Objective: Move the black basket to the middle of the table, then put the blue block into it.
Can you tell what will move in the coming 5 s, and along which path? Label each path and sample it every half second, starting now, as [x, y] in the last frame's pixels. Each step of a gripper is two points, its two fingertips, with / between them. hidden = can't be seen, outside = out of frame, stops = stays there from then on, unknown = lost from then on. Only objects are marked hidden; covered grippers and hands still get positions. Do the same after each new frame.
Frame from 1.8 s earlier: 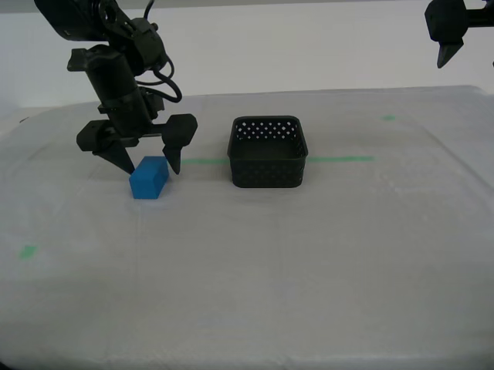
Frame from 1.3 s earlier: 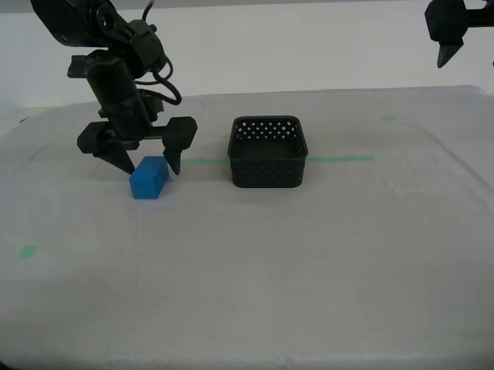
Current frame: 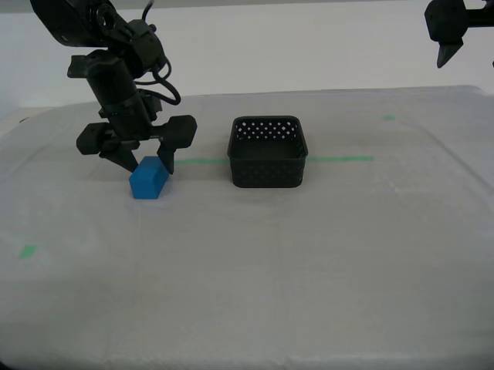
blue block: [149, 177] [151, 178] [150, 172] [142, 140] [165, 110] [215, 106] [253, 112] [262, 117] [261, 118] [266, 143] [269, 151]
left gripper: [137, 173]/[171, 173] [140, 173]/[167, 174] [138, 167]/[166, 168] [129, 136]/[158, 135] [152, 106]/[180, 106] [203, 103]/[229, 103] [242, 110]/[267, 109] [250, 114]/[276, 113] [249, 116]/[274, 115] [242, 118]/[282, 116] [232, 109]/[278, 107]

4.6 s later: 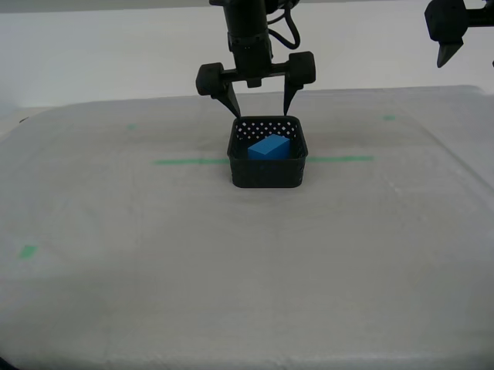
left gripper: [239, 118]/[286, 116] [230, 106]/[276, 105] [220, 95]/[267, 94] [182, 88]/[230, 87] [138, 83]/[187, 82] [101, 78]/[151, 77] [98, 77]/[147, 76] [95, 75]/[144, 74] [94, 73]/[142, 72] [85, 72]/[134, 72] [82, 74]/[131, 73]

